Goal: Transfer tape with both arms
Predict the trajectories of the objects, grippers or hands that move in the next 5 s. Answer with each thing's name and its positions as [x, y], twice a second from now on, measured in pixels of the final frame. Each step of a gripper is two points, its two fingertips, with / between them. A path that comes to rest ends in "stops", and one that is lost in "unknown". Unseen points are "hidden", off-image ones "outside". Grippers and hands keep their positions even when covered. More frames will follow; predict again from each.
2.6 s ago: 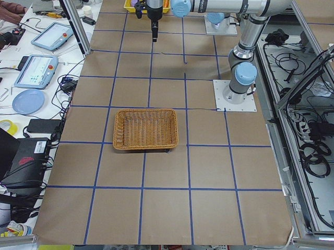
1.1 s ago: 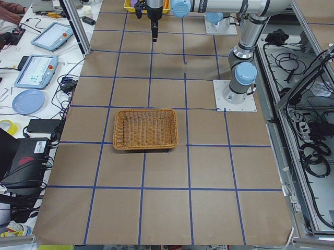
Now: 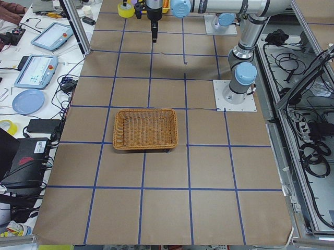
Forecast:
yellow tape roll: [126, 10] [127, 25] [127, 40] [128, 48] [128, 49] [128, 49] stops
left gripper: [125, 7]/[125, 6] [126, 22]/[126, 20] [127, 37]/[127, 35] [128, 38]/[128, 35] [128, 25]/[128, 22] [127, 12]/[127, 8] outside outside outside outside outside
right gripper: [154, 42]/[154, 39] [154, 42]/[154, 39] [154, 43]/[154, 39] [152, 44]/[152, 41] [147, 46]/[147, 42] [142, 47]/[143, 44] [133, 53]/[133, 50] [127, 57]/[127, 54] [127, 56]/[127, 53] [127, 55]/[127, 53] [125, 58]/[126, 56]

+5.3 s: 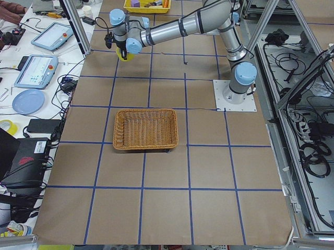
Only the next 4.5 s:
yellow tape roll: [125, 53] [133, 77] [141, 101] [140, 124] [139, 127] [140, 131] [141, 134] stops
right gripper: [124, 59]/[125, 57] [130, 85]/[131, 83] [136, 111]/[137, 109] [133, 135]/[135, 132] [132, 138]/[134, 135] [131, 123]/[133, 119] [133, 101]/[136, 98] [141, 77]/[143, 74] [149, 53]/[150, 50] [154, 37]/[154, 34]

